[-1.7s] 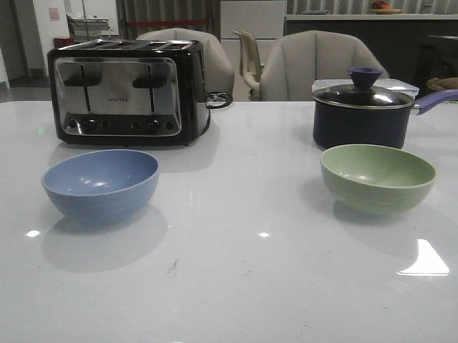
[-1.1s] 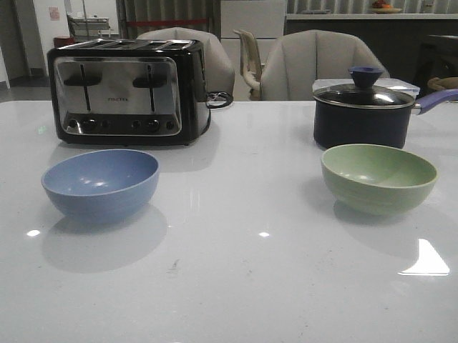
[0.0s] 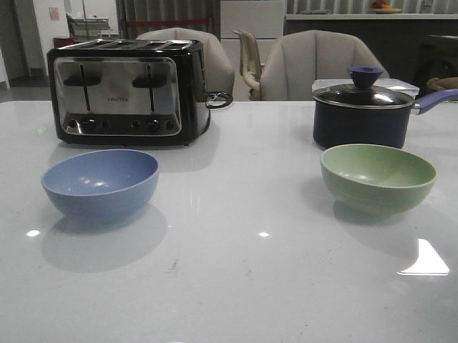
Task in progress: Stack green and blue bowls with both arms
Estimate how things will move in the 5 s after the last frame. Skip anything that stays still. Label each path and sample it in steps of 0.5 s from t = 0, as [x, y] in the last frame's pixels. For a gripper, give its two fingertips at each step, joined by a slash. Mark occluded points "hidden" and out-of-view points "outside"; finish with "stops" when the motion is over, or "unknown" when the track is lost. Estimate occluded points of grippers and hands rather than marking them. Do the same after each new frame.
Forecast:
green bowl: [378, 179] [378, 179] [378, 179] [378, 179] [367, 156] [300, 161] [239, 203] [229, 215] stops
robot's right gripper: outside outside [443, 154]/outside [402, 184]/[442, 189] [414, 180]/[430, 183] [333, 141]/[348, 141] [273, 206]/[287, 206] [263, 196]/[295, 197] [350, 96]/[387, 90] outside outside

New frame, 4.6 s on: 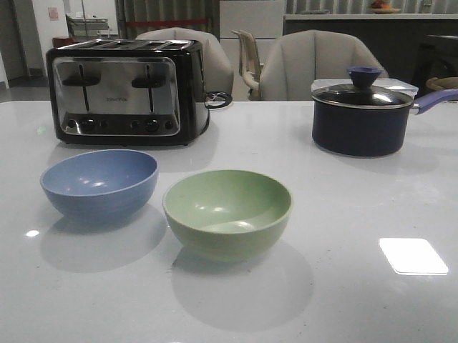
blue bowl: [100, 186] [100, 186] [100, 186] [100, 186] [98, 183] [91, 171] [133, 116] [223, 141] [223, 171] [222, 190] [222, 190]
robot's left gripper: outside outside [5, 142]/[51, 154] [48, 177]/[86, 191] [56, 184]/[74, 190] [55, 156]/[64, 158] [94, 111]/[103, 110] [178, 131]/[188, 131] [182, 169]/[191, 170] [172, 168]/[202, 172] [134, 110]/[165, 116]

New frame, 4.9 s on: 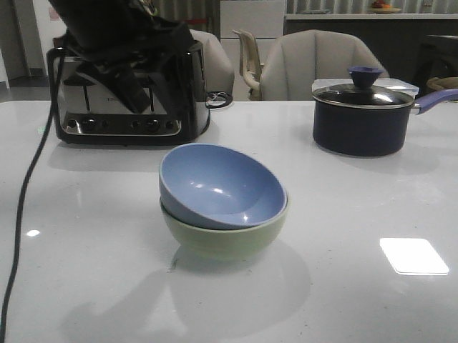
robot's left gripper: [149, 118]/[180, 123] outside/[19, 103] outside outside outside outside outside outside outside stops

